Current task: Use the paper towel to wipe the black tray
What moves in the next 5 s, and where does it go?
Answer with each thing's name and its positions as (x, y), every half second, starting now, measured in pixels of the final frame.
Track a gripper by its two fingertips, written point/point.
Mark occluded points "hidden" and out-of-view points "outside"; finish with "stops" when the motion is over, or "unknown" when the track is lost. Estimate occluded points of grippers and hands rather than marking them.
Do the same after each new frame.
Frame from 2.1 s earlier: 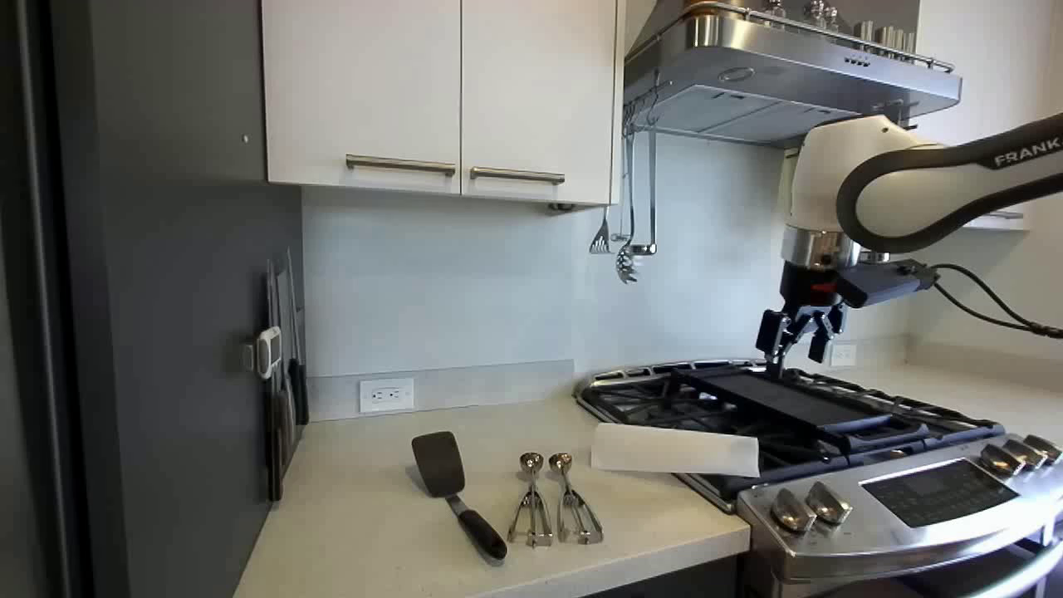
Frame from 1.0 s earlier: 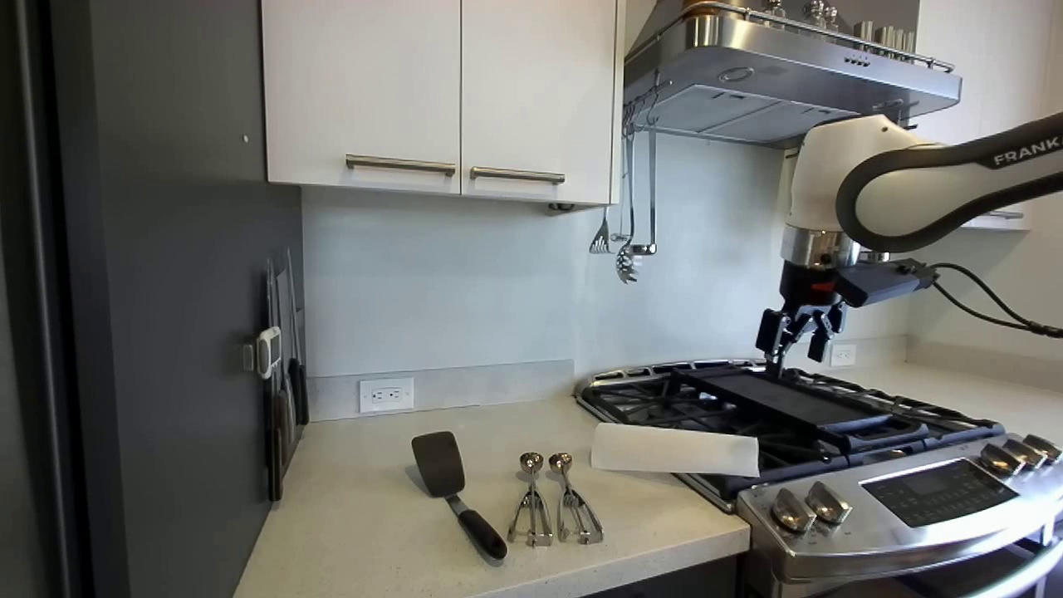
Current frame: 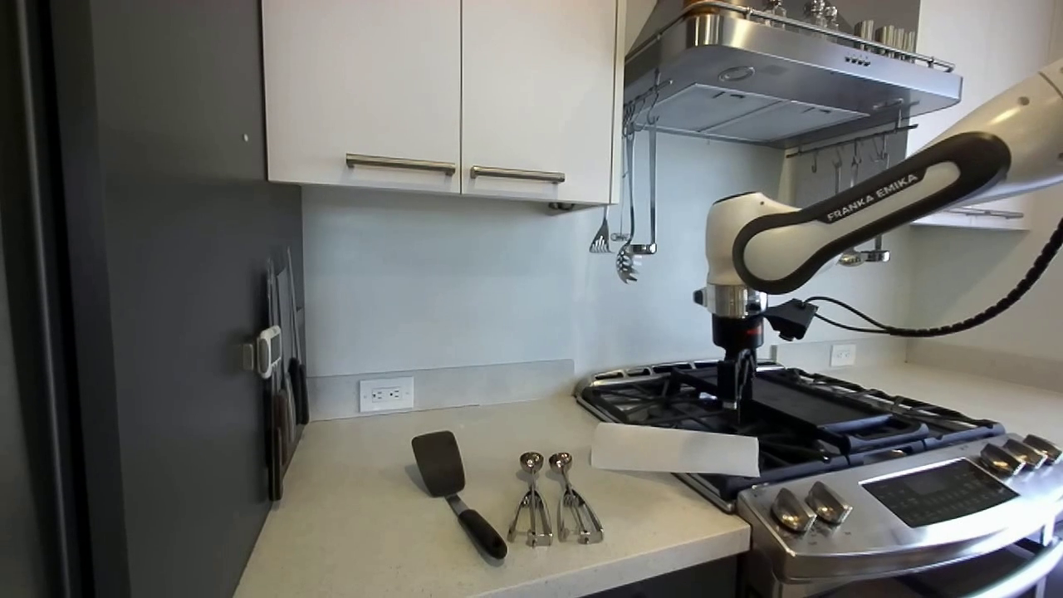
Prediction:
white paper towel: (674, 450) (674, 450) (674, 451) (673, 452) (673, 452) (673, 452) (673, 453) (673, 456) (673, 456) (677, 420) (749, 359)
gripper: (744, 400)/(732, 420) (712, 409)/(707, 430) (691, 425)/(690, 437) (686, 435)/(686, 436) (685, 430)/(685, 431) (677, 415)/(675, 424) (676, 412)/(670, 430) (677, 438)/(673, 452) (674, 446)/(673, 449) (676, 408)/(676, 408) (742, 343)/(741, 343)

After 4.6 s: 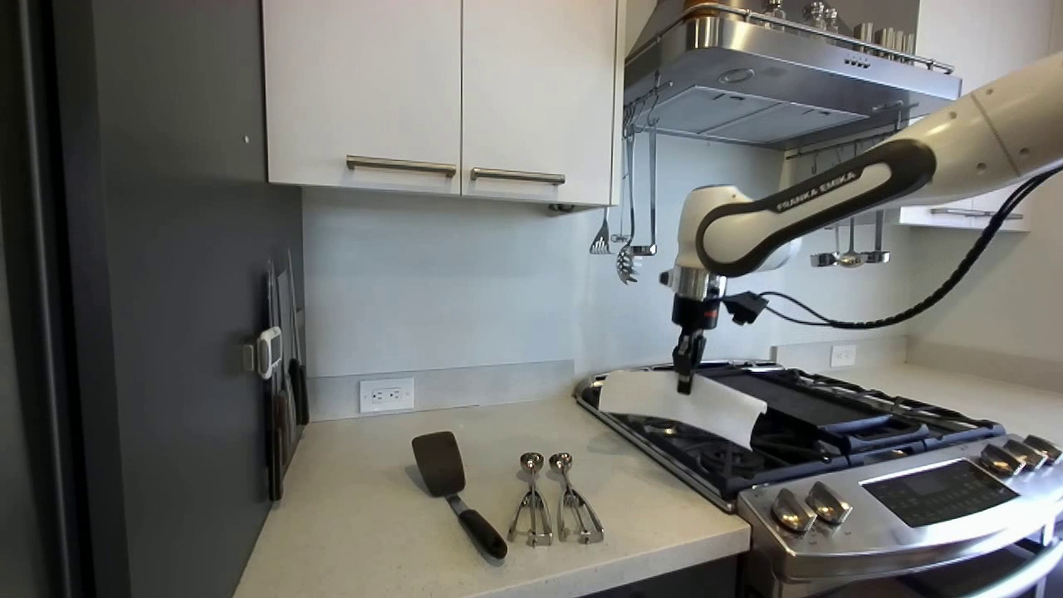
white paper towel: (684, 404) (765, 348) (810, 336) (850, 327) (855, 326) (838, 354) (821, 381) (810, 396) stops
gripper: (683, 393)/(683, 393) (761, 335)/(761, 335) (842, 319)/(841, 319) (850, 320)/(849, 320) (856, 318)/(855, 318) (834, 345)/(833, 345) (826, 376)/(825, 376) (810, 391)/(809, 391) (795, 398)/(794, 398) (793, 400)/(791, 400) (805, 399)/(785, 397)

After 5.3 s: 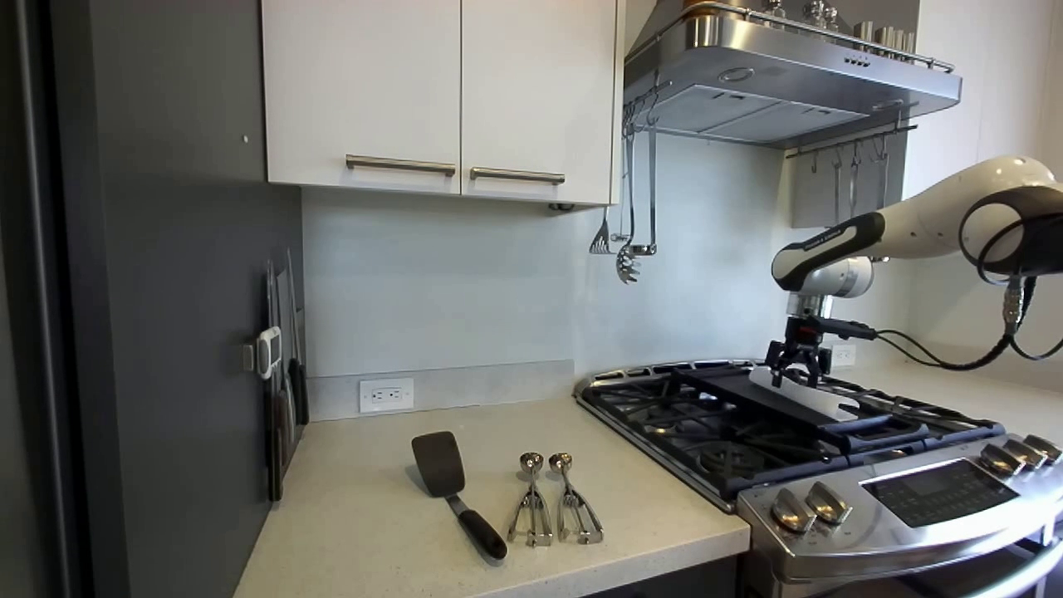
white paper towel: (802, 394) (793, 392) (787, 392) (787, 392) (788, 392) (789, 393) (787, 394) (781, 390) (778, 386) (770, 377) (766, 379)
gripper: (809, 392)/(778, 389) (803, 379)/(772, 375) (803, 375)/(771, 370) (792, 380)/(778, 378) (785, 390)/(783, 389) (787, 399)/(773, 398) (786, 396)/(762, 398) (773, 396)/(768, 397) (768, 391)/(767, 391) (765, 381)/(764, 381) (764, 381)/(764, 381)

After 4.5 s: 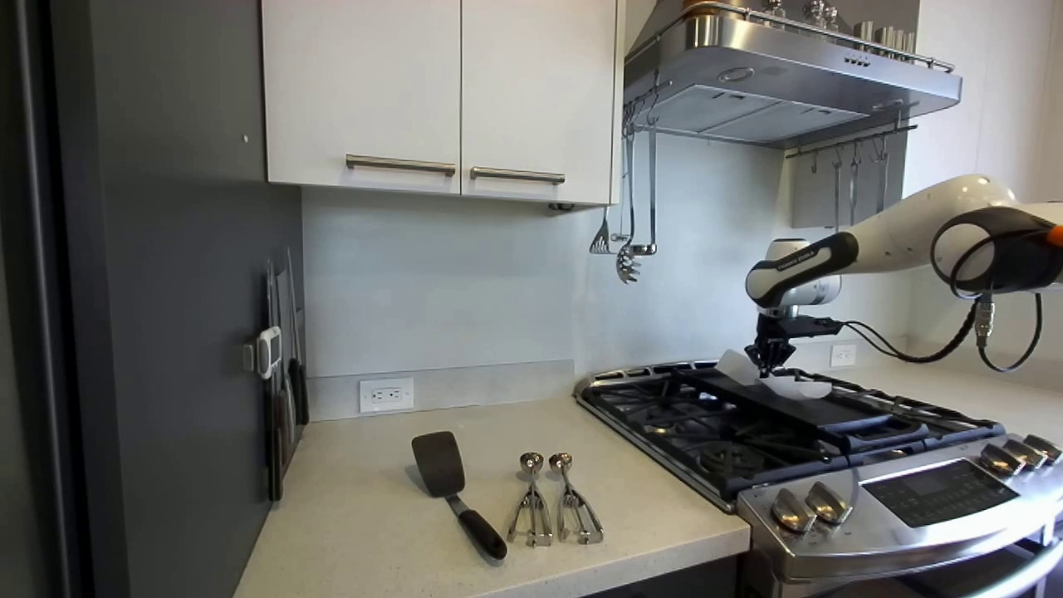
white paper towel: (771, 377) (767, 378) (762, 380) (759, 382) (767, 385) (792, 387) (799, 385) (777, 378) (756, 376) (743, 378) (759, 382)
gripper: (765, 380)/(764, 380) (764, 381)/(764, 381) (755, 388)/(755, 388) (745, 390)/(745, 390) (749, 394)/(748, 394) (780, 395)/(779, 395) (799, 391)/(798, 391) (771, 386)/(771, 386) (738, 383)/(737, 383) (728, 388)/(728, 388) (751, 393)/(750, 393)

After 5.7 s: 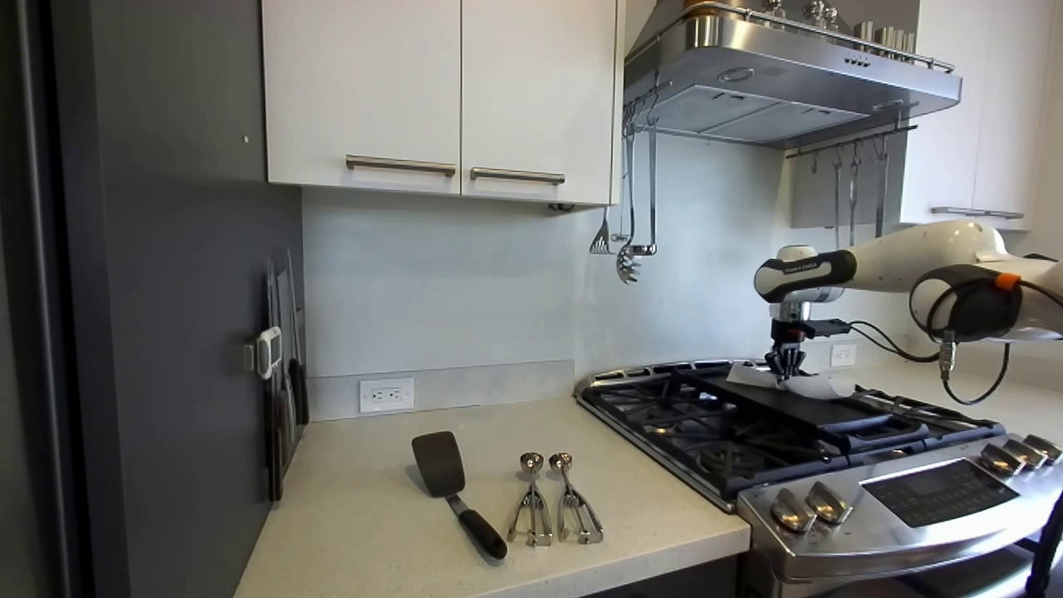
white paper towel: (791, 382) (769, 374) (741, 370) (727, 372) (738, 380) (764, 385) (794, 387) (808, 386) (796, 382) (772, 379) (763, 380)
gripper: (783, 389)/(783, 389) (765, 381)/(765, 381) (735, 379)/(735, 379) (720, 384)/(720, 384) (732, 391)/(732, 391) (755, 398)/(754, 398) (789, 402)/(789, 402) (813, 396)/(812, 396) (791, 389)/(791, 389) (765, 387)/(765, 388) (754, 389)/(754, 389)

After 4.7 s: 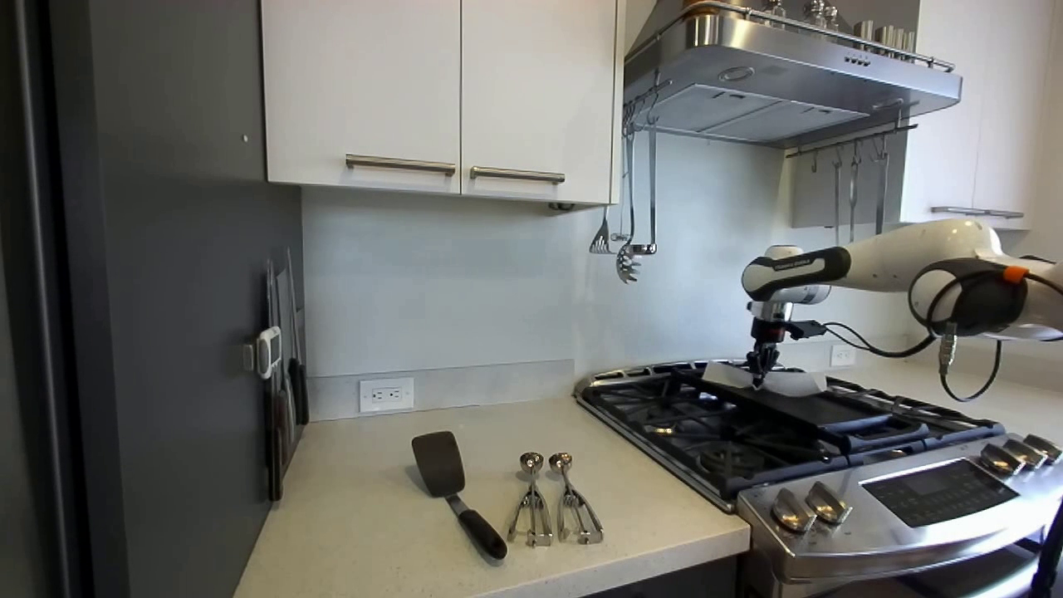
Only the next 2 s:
white paper towel: (764, 379) (763, 380) (768, 374) (780, 370) (792, 383)
gripper: (758, 388)/(757, 388) (754, 389)/(754, 389) (761, 392)/(761, 392) (778, 376)/(776, 376) (790, 374)/(777, 375)

